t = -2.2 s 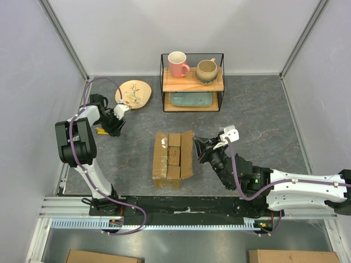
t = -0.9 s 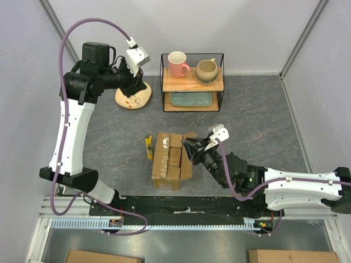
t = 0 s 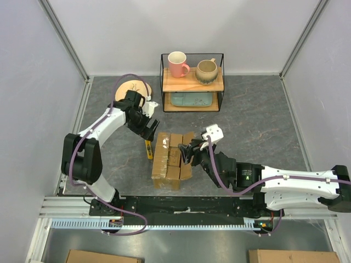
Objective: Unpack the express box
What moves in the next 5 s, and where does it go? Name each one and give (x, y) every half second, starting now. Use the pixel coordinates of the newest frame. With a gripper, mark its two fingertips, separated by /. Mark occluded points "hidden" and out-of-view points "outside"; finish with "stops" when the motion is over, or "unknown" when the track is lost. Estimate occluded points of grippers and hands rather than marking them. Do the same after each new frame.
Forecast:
yellow utility knife: (149, 147) (148, 148) (148, 149) (150, 148) (146, 124) (143, 104) (146, 111) (147, 114) (148, 117) (149, 119) (149, 121)
robot's left gripper: (140, 132)/(152, 140) (143, 146)/(155, 154) (143, 146)/(150, 154) (143, 152)/(145, 155) (136, 144)/(139, 147) (132, 109)/(135, 113) (137, 119)/(139, 123) (136, 123)/(139, 127) (136, 125)/(138, 129) (130, 121)/(141, 140) (135, 118)/(146, 137)
robot's right gripper: (179, 144)/(191, 139) (185, 141)/(196, 137) (186, 141)/(197, 137) (186, 142)/(195, 138) (184, 139)/(194, 135) (177, 124)/(190, 120) (146, 124)/(159, 119) (140, 116)/(150, 113) (138, 114)/(139, 114) (144, 113)/(145, 112) (143, 117)/(143, 117)

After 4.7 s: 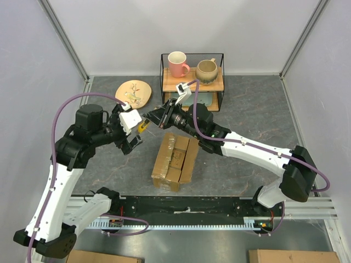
yellow utility knife: (149, 121) (149, 121) (150, 122) (150, 123) (150, 125) (150, 129) (150, 129) (152, 132) (173, 135) (197, 147) (197, 150)
robot's left gripper: (132, 120)/(143, 140) (137, 120)/(147, 138) (139, 124)/(145, 136) (142, 128)/(144, 134) (140, 131)/(142, 136) (139, 134)/(141, 139) (138, 135)/(140, 140) (136, 130)/(142, 142) (135, 135)/(140, 155) (142, 148)/(143, 166) (148, 161)/(146, 179)
robot's right gripper: (145, 114)/(145, 114) (142, 117)/(142, 117) (142, 118)/(143, 118) (142, 117)/(143, 117) (140, 122)/(145, 120) (140, 123)/(142, 122) (139, 127)/(141, 126) (140, 128)/(141, 128) (189, 115)/(189, 115) (216, 140)/(216, 141) (193, 147)/(194, 147)

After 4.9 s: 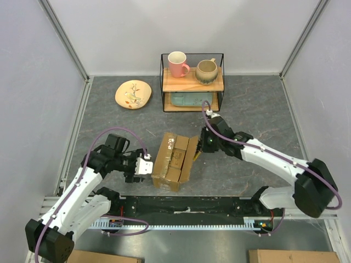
taped cardboard box: (174, 162) (165, 157) (165, 157) (165, 157) (165, 157) (164, 159) (161, 165) (159, 161) (157, 155) stops
yellow utility knife: (199, 152) (181, 136) (207, 123) (198, 127) (189, 132) (182, 136) (178, 138) (203, 129) (197, 153) (191, 152) (190, 153)
robot's left gripper: (147, 160)/(145, 178) (151, 169)/(147, 187) (147, 149)/(142, 171) (164, 161)/(150, 178) (171, 160)/(156, 174) (167, 162)/(155, 172) (158, 171)/(153, 177) (159, 171)/(153, 179) (162, 165)/(158, 173) stops
robot's right gripper: (197, 148)/(197, 148) (176, 134)/(177, 134) (205, 117)/(206, 117) (201, 135)/(201, 135) (183, 133)/(184, 133) (174, 132)/(175, 132) (171, 134)/(172, 134) (201, 120)/(201, 120) (196, 148)/(197, 148) (189, 146)/(189, 146) (187, 148)/(188, 148)

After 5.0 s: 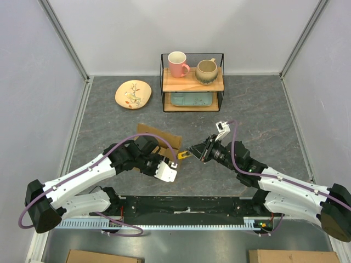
taped cardboard box: (157, 152) (153, 151) (151, 151) (148, 150) (144, 151) (143, 151) (142, 152) (149, 152) (145, 152) (147, 147) (151, 141)
yellow utility knife: (190, 153) (186, 152) (184, 153) (182, 153) (178, 154) (176, 156) (173, 157) (180, 162) (175, 162) (180, 166) (190, 171)
robot's left gripper: (162, 163)/(159, 171) (159, 163)/(156, 170) (157, 162)/(154, 170) (154, 163)/(151, 170) (151, 163)/(148, 170) (149, 164)/(147, 172) (147, 164)/(145, 172) (152, 164)/(150, 172) (150, 166)/(147, 173) (151, 163)/(149, 170) (158, 146)/(157, 153)
robot's right gripper: (187, 148)/(188, 148) (184, 147)/(184, 147) (183, 150)/(184, 150) (178, 150)/(178, 150) (175, 150)/(175, 150) (172, 153)/(173, 153) (171, 155)/(171, 155) (178, 160)/(178, 160) (173, 160)/(173, 160) (177, 161)/(178, 161) (194, 206)/(194, 206)

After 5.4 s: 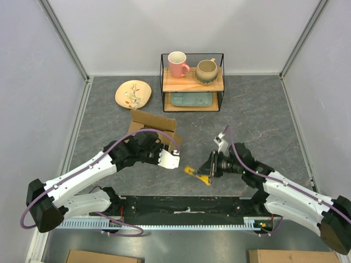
taped cardboard box: (154, 136) (157, 153) (157, 158) stops
yellow utility knife: (197, 175) (209, 159) (208, 159) (206, 160) (203, 165) (200, 170) (196, 175) (195, 173) stops
robot's left gripper: (159, 148)/(158, 155) (161, 158)/(157, 171) (167, 152)/(158, 172) (174, 147)/(169, 157) (172, 150)/(171, 152) (169, 158)/(166, 166) (170, 161)/(167, 165) (169, 162)/(169, 162) (171, 160)/(171, 160) (173, 163)/(173, 163) (171, 164)/(171, 165)
robot's right gripper: (195, 174)/(195, 174) (209, 155)/(209, 155) (207, 154)/(207, 154) (205, 158)/(205, 158) (204, 161)/(204, 161) (198, 170)/(199, 170) (194, 173)/(195, 173) (193, 171)/(194, 171) stops

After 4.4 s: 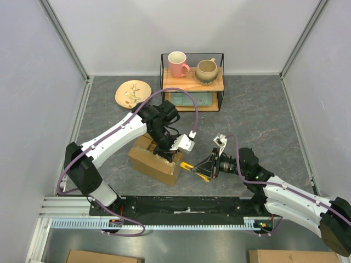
robot's left gripper: (172, 162)/(172, 162) (173, 163)/(173, 163) (169, 164)/(167, 167) (177, 151)/(174, 157) (172, 157)/(169, 162) (170, 160)/(169, 163) (171, 161)/(171, 161) (173, 159)/(173, 159) (173, 160)/(172, 163) (174, 160)/(172, 164) (173, 165)/(173, 165)

